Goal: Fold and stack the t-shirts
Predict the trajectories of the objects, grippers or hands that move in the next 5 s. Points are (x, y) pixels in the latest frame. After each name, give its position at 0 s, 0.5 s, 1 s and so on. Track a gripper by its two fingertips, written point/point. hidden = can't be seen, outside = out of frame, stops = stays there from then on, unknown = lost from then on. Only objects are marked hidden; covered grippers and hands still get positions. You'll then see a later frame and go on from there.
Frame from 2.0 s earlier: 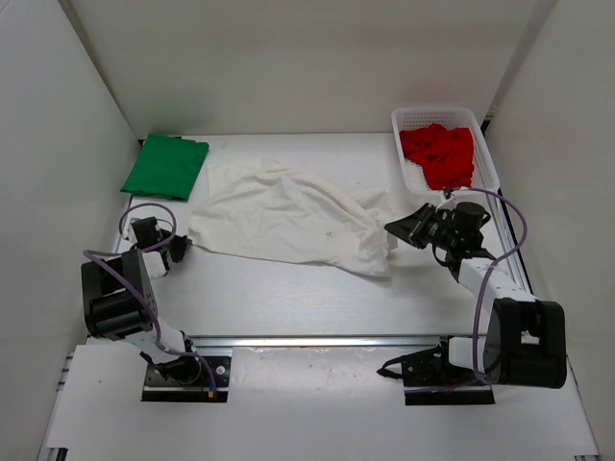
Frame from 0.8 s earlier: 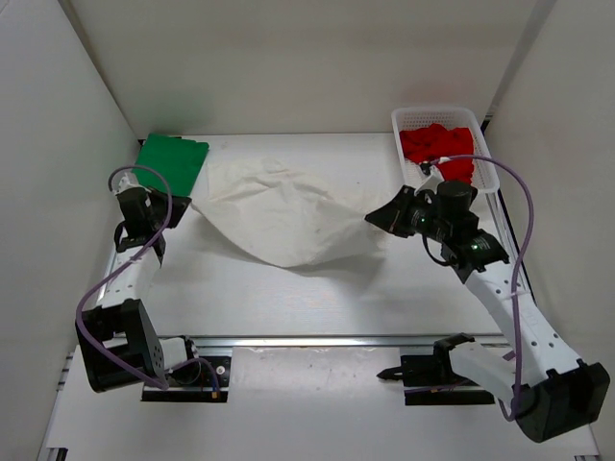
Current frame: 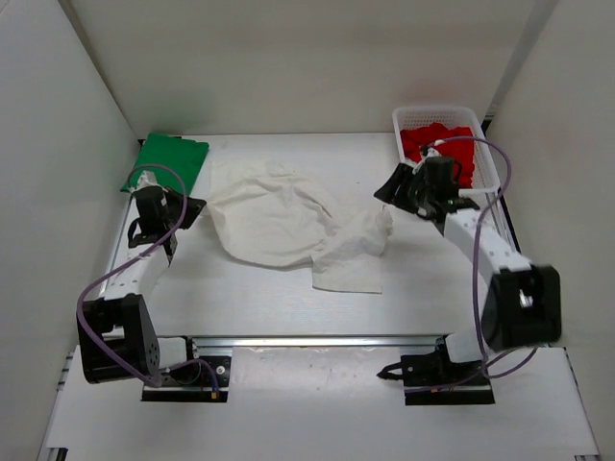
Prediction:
white t-shirt: (296, 227) (303, 227) (301, 227) (301, 227) (320, 202) (308, 198) (283, 217) (299, 169) (299, 129) (297, 169) (298, 210)
robot's left gripper: (204, 201)/(204, 201) (233, 204)/(233, 204) (238, 217)/(238, 217) (235, 219)/(235, 219) (236, 197)/(236, 197) (138, 86)/(138, 86) (181, 137)/(181, 137) (202, 97)/(202, 97) (133, 52)/(133, 52) (183, 245)/(183, 245) (188, 255)/(188, 255)
robot's right gripper: (377, 195)/(387, 199) (377, 283)/(388, 285) (374, 288)/(384, 291) (372, 285)/(378, 286) (378, 246)/(378, 246) (415, 111)/(415, 111) (394, 90)/(394, 90) (415, 71)/(415, 71) (448, 23)/(448, 23) (393, 261)/(393, 261) (390, 292)/(390, 292)

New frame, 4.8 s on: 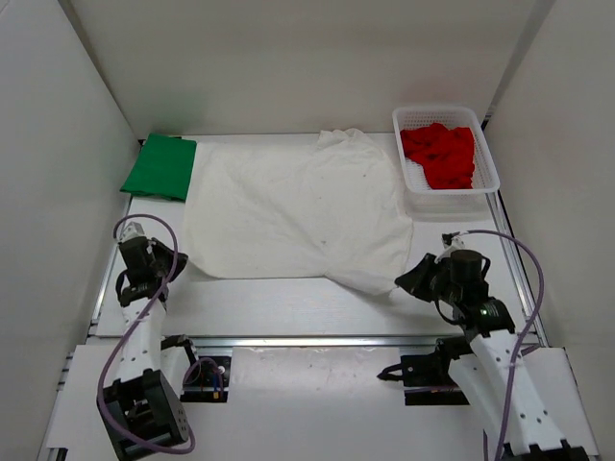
white t-shirt: (298, 209) (299, 210) (298, 201) (299, 193) (299, 191) (299, 190) (299, 190) (299, 189) (300, 203) (301, 226) (301, 229)
robot's left gripper: (185, 255)/(185, 255) (187, 247)/(187, 247) (183, 226)/(183, 226) (182, 216)/(182, 216) (179, 218)/(183, 207) (187, 261)/(192, 247) (193, 246)/(196, 236) (196, 235)/(196, 235) (187, 249)/(187, 248) (180, 280)/(181, 278) (183, 254)/(193, 242)
robot's right gripper: (396, 282)/(396, 282) (395, 270)/(395, 270) (396, 208)/(396, 208) (392, 184)/(392, 184) (383, 166)/(384, 166) (392, 205)/(392, 205) (399, 244)/(407, 250) (406, 233)/(406, 233) (412, 256)/(412, 256) (419, 278)/(419, 278) (405, 256)/(406, 256)

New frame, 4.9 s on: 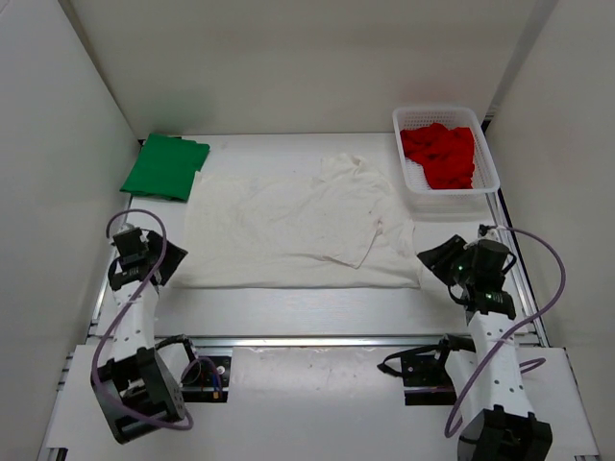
white t-shirt: (301, 229) (301, 229) (301, 229) (301, 229) (301, 229) (301, 232) (301, 248) stops
robot's left gripper: (174, 268)/(186, 251) (270, 252)/(275, 250) (276, 266)/(282, 264) (275, 264)/(281, 263) (276, 263)/(282, 261) (275, 279)/(278, 278) (258, 297)/(266, 294) (252, 214)/(259, 209) (236, 191)/(243, 185) (216, 205)/(222, 199) (204, 211)/(209, 205)
robot's right gripper: (418, 256)/(423, 261) (361, 257)/(366, 259) (358, 259)/(363, 261) (352, 250)/(352, 251) (338, 214)/(340, 215) (345, 267)/(345, 267) (352, 294)/(356, 294) (371, 178)/(373, 178) (358, 169)/(366, 170) (361, 174)/(361, 174) (365, 170)/(371, 171)

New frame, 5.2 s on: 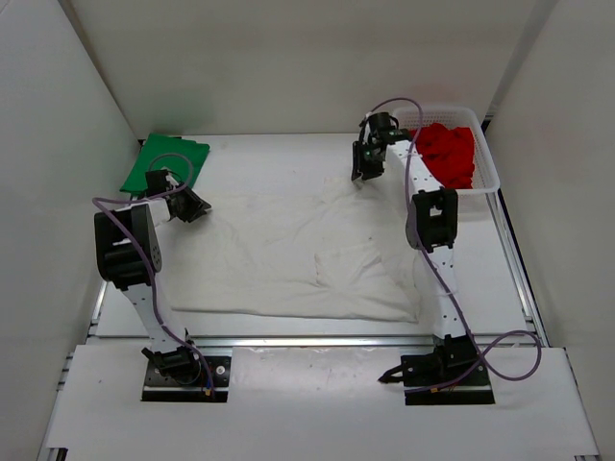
robot's left gripper: (204, 212)/(210, 205) (206, 213)/(211, 206) (206, 213)/(211, 206) (206, 212)/(211, 207) (205, 213)/(210, 207) (204, 213)/(208, 208) (205, 212)/(209, 206) (210, 204)/(214, 198) (196, 203)/(201, 196) (178, 193)/(188, 186) (188, 193)/(200, 187)
robot's right gripper: (354, 177)/(361, 177) (356, 172)/(361, 172) (357, 175)/(361, 175) (358, 177)/(359, 177) (359, 179)/(359, 179) (378, 173)/(378, 173) (373, 167)/(380, 168) (361, 165)/(369, 167) (358, 167)/(358, 167) (355, 164)/(355, 164) (353, 167)/(353, 167)

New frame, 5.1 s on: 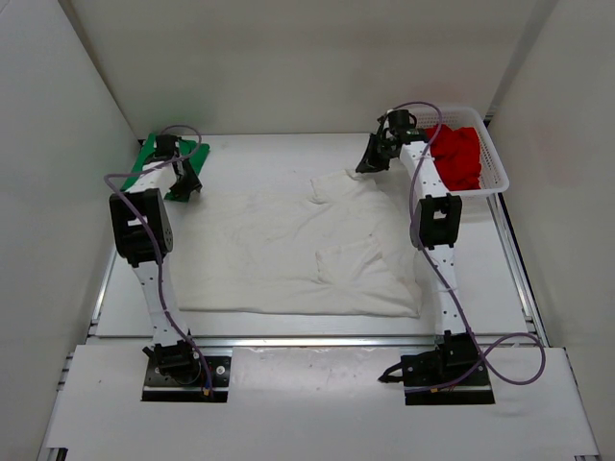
white t-shirt: (296, 249) (296, 249) (296, 251) (295, 253) (294, 258) (293, 265) (293, 270) stops
robot's left gripper: (187, 196)/(199, 189) (193, 194)/(201, 190) (199, 194)/(200, 194) (209, 189)/(210, 189) (189, 203)/(190, 202) (184, 214)/(185, 213) (185, 234)/(185, 233) (175, 249)/(184, 234) (231, 211)/(239, 205) (273, 256)/(281, 254) (277, 255)/(284, 253)
robot's right gripper: (358, 169)/(358, 169) (362, 169)/(362, 169) (363, 170)/(363, 170) (379, 179)/(379, 179) (381, 209)/(381, 209) (397, 237)/(397, 237) (396, 263)/(396, 263) (399, 281)/(399, 281) (390, 252)/(390, 252) (353, 251)/(361, 251) (349, 252)/(354, 252)

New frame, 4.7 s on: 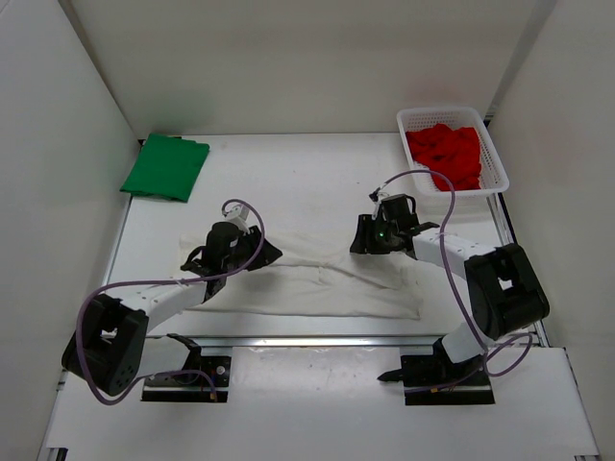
robot's left gripper: (274, 254)/(282, 252) (276, 258)/(283, 256) (270, 254)/(277, 251) (253, 247)/(261, 243) (229, 241)/(231, 239) (216, 242)/(217, 241) (217, 244)/(218, 243) (216, 242)/(217, 242) (210, 240)/(211, 239) (208, 237)/(209, 237) (204, 239)/(205, 239)
robot's right gripper: (352, 249)/(361, 249) (349, 251)/(350, 251) (338, 269)/(338, 269) (341, 280)/(342, 279) (319, 266)/(319, 266) (254, 250)/(254, 250) (246, 254)/(246, 254) (237, 261)/(237, 261) (233, 286)/(233, 286) (234, 250)/(234, 250) (208, 264)/(208, 264)

